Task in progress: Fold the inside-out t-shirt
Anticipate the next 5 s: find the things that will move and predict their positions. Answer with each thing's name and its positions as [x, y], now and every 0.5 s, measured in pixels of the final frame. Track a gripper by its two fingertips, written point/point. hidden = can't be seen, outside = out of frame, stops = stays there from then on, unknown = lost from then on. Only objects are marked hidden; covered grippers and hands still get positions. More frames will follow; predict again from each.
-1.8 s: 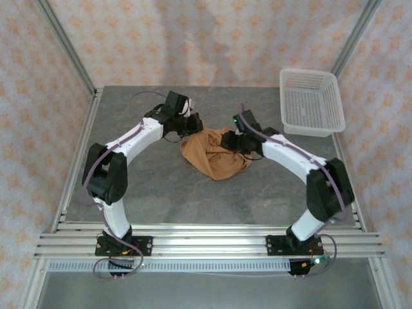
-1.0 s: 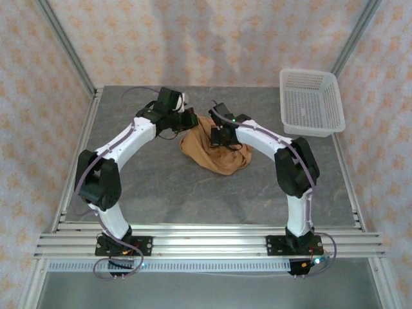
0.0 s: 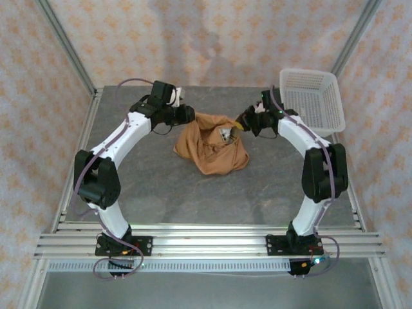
orange-brown t-shirt: [212, 144] [214, 149] [214, 149] [214, 149] [213, 139] [215, 149] [213, 145] [217, 139] [223, 142] [232, 149] [232, 149]
robot's left gripper: [189, 118]/[194, 117] [201, 142]/[209, 141] [207, 149]/[214, 148] [208, 143]/[208, 143] [200, 101]/[200, 101] [206, 112]/[206, 112] [211, 101]/[211, 101] [191, 84]/[191, 84] [183, 116]/[191, 114] [192, 156]/[199, 154] [200, 163]/[207, 160]
robot's right gripper: [235, 122]/[235, 122] [238, 122]/[238, 122] [239, 121]/[239, 121] [241, 123]/[241, 123] [255, 126]/[255, 126] [240, 130]/[249, 137] [220, 138]/[228, 140] [246, 92]/[246, 92] [279, 114]/[279, 114] [280, 121]/[280, 121] [278, 121]/[278, 121]

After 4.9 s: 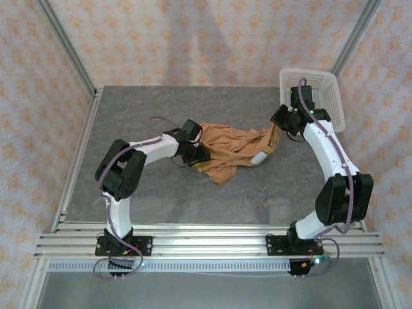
orange-brown t-shirt: [232, 149] [231, 149] [231, 149] [218, 115] [206, 96] [203, 132] [207, 144] [209, 151] stops
robot's left gripper: [201, 162]/[208, 160] [195, 158]/[204, 156] [195, 164]/[203, 162] [181, 127]/[182, 127] [121, 80]/[121, 79] [143, 90]/[144, 90] [162, 132]/[174, 131] [186, 181]/[198, 179] [188, 183]/[200, 179] [186, 182]/[198, 178] [192, 181]/[192, 180]
robot's right gripper: [278, 121]/[278, 121] [278, 121]/[278, 121] [277, 121]/[277, 121] [289, 105]/[289, 105] [308, 82]/[308, 82] [300, 85]/[300, 85] [268, 119]/[276, 127] [269, 145]/[277, 152] [269, 144]/[277, 152] [269, 143]/[277, 150] [264, 146]/[272, 153]

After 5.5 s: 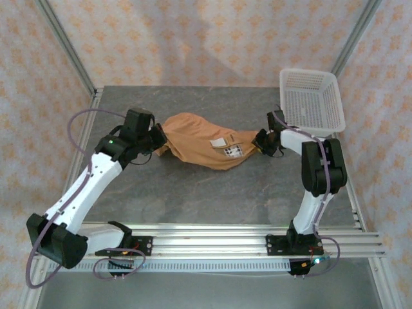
orange-brown t-shirt: [207, 142] [204, 132] [203, 139] [203, 159] [203, 161] [203, 162] [203, 163] [203, 164] [204, 163] stops
robot's left gripper: [163, 137]/[164, 137] [129, 120]/[129, 120] [127, 108]/[127, 108] [150, 133]/[163, 130] [202, 143]/[213, 144] [216, 134]/[228, 136] [224, 149]/[236, 154] [228, 149]/[240, 156] [235, 144]/[235, 144] [236, 134]/[236, 134] [228, 148]/[229, 148]
robot's right gripper: [255, 145]/[258, 148] [263, 128]/[263, 128] [281, 112]/[281, 112] [258, 137]/[267, 144] [247, 151]/[255, 157] [255, 158]/[255, 158] [255, 164]/[255, 164] [255, 164]/[255, 164] [256, 163]/[256, 163] [260, 160]/[260, 160] [247, 153]/[247, 153]

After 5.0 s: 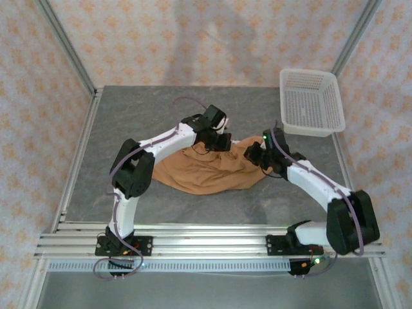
robot's left gripper: [228, 148]/[229, 148] [231, 142]/[231, 142] [228, 138]/[229, 138] [222, 140]/[223, 140] [222, 141]/[223, 141] [222, 140]/[222, 140] [229, 146]/[236, 146] [241, 154]/[246, 157] [235, 151]/[249, 158] [239, 152]/[239, 152] [250, 129]/[250, 129]
robot's right gripper: [246, 153]/[246, 153] [232, 150]/[241, 159] [241, 142]/[241, 142] [247, 150]/[247, 150] [232, 152]/[239, 155] [237, 146]/[237, 146] [263, 164]/[263, 164] [260, 159]/[260, 159] [261, 157]/[261, 157] [260, 157]/[260, 157] [258, 144]/[258, 144]

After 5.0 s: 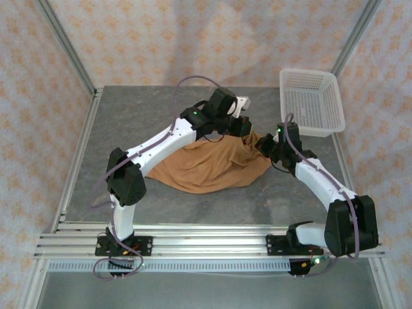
robot's left gripper: [250, 129]/[250, 129] [240, 135]/[240, 135] [240, 134]/[241, 134] [240, 134]/[240, 134] [240, 124]/[240, 124] [237, 131]/[237, 131] [234, 131]/[235, 131] [239, 134]/[239, 134] [238, 135]/[238, 135] [236, 136]/[241, 134] [235, 154]/[243, 153]
robot's right gripper: [258, 144]/[258, 144] [260, 141]/[263, 143] [242, 144]/[247, 145] [244, 142]/[244, 142] [251, 131]/[251, 131] [259, 147]/[259, 147] [272, 150]/[272, 150] [243, 150]/[252, 155] [249, 144]/[249, 144] [254, 151]/[254, 151] [253, 150]/[253, 150]

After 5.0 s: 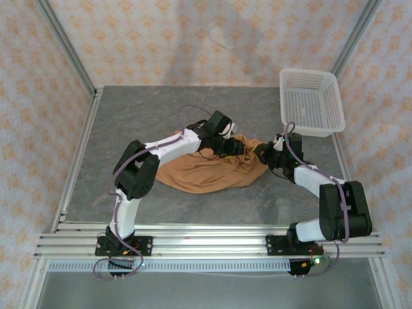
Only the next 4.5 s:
robot's left gripper: [235, 155]/[243, 153] [242, 149]/[242, 149] [249, 139]/[249, 139] [244, 154]/[244, 154] [241, 157]/[242, 157] [237, 154]/[237, 154] [236, 145]/[236, 145] [223, 143]/[230, 141] [213, 143]/[219, 141] [211, 142]/[217, 141]
robot's right gripper: [253, 150]/[253, 150] [254, 149]/[254, 149] [261, 160]/[261, 160] [265, 154]/[266, 155] [250, 150]/[257, 155] [256, 142]/[256, 142] [261, 139]/[261, 139] [248, 156]/[251, 159] [240, 159]/[243, 160] [240, 160]/[246, 161]

